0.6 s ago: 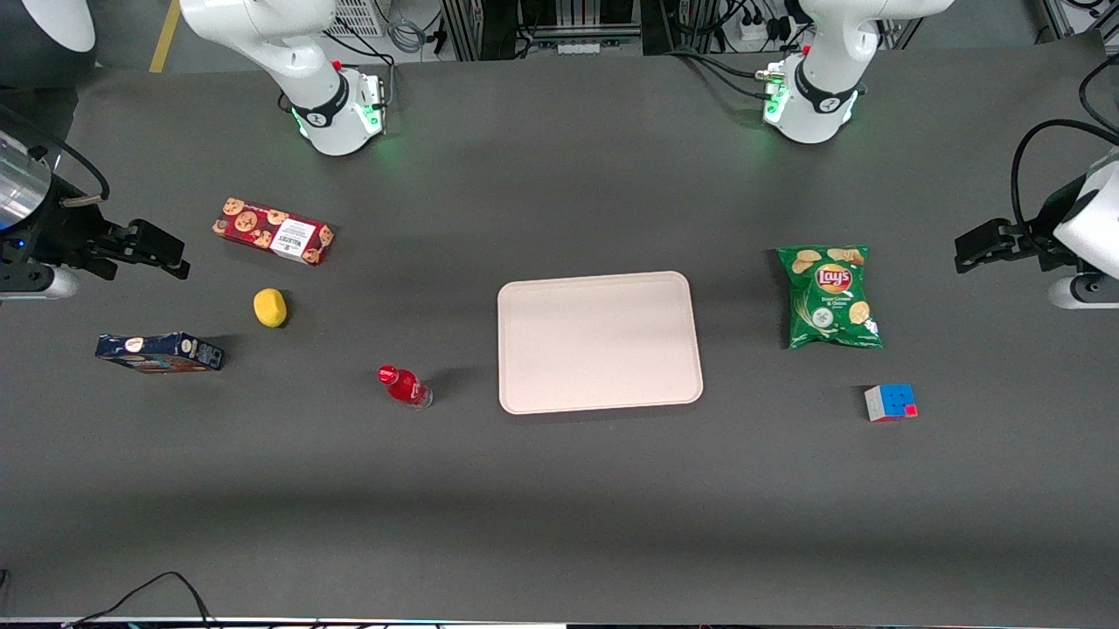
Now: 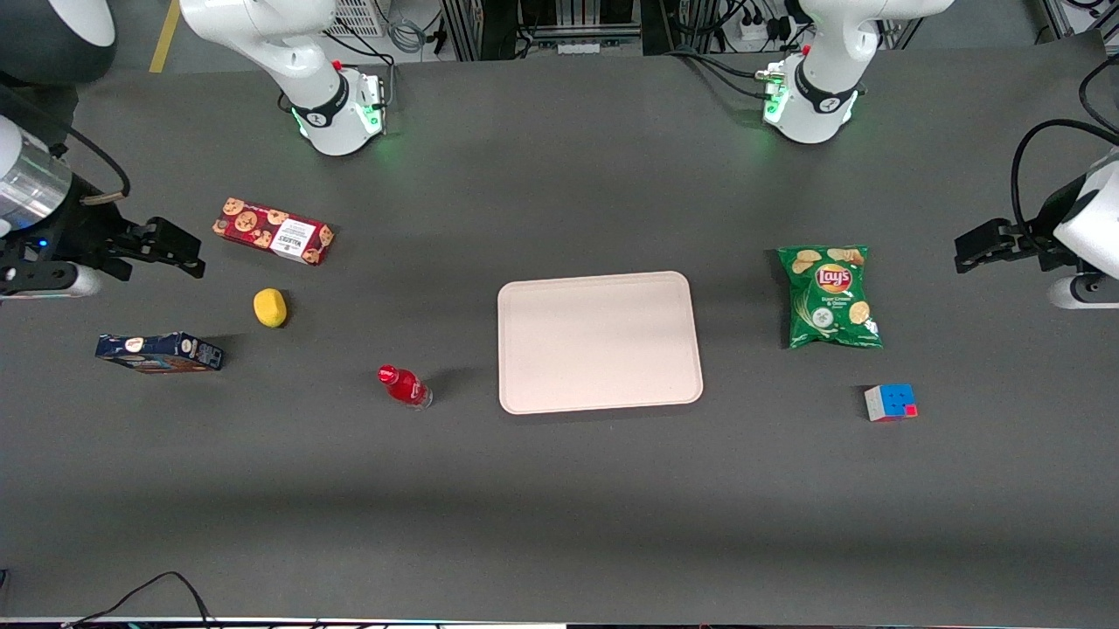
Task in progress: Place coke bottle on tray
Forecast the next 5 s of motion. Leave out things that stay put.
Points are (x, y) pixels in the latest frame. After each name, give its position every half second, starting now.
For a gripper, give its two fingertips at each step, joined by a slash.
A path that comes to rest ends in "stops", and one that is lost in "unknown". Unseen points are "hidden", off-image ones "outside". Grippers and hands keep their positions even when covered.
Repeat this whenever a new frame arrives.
red coke bottle: (404, 386) (404, 386) (404, 386) (404, 386) (404, 386) (404, 386) (403, 388) (395, 390) (383, 343) (397, 287) (476, 281)
gripper: (133, 275)/(200, 272) (203, 299)/(269, 291) (306, 346)/(364, 343) (341, 374)/(396, 372) (361, 376)/(413, 372) (367, 378)/(416, 375) (374, 381)/(405, 378) (379, 384)/(397, 383) (353, 342)/(373, 340) (357, 252)/(380, 249) (472, 254)/(493, 254)

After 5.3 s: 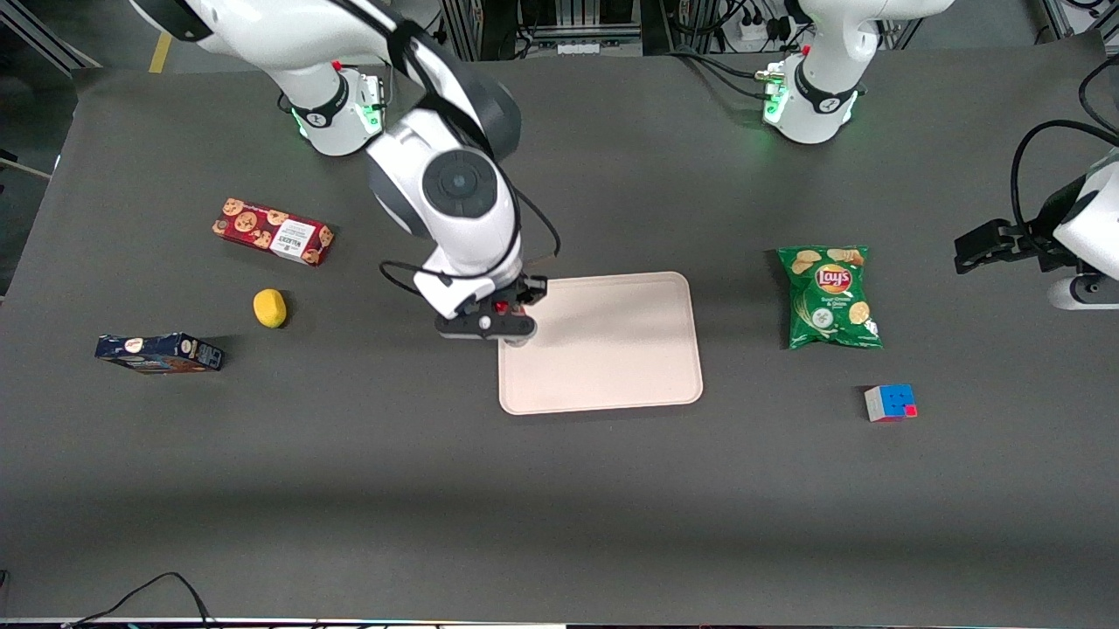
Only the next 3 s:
red coke bottle: (510, 321) (521, 334) (528, 344) stops
gripper: (497, 304)/(516, 305) (513, 334)/(531, 335) (514, 334)/(532, 336) (493, 337)/(545, 341) (361, 344)/(424, 350) (181, 310)/(244, 314) (138, 299)/(203, 301)

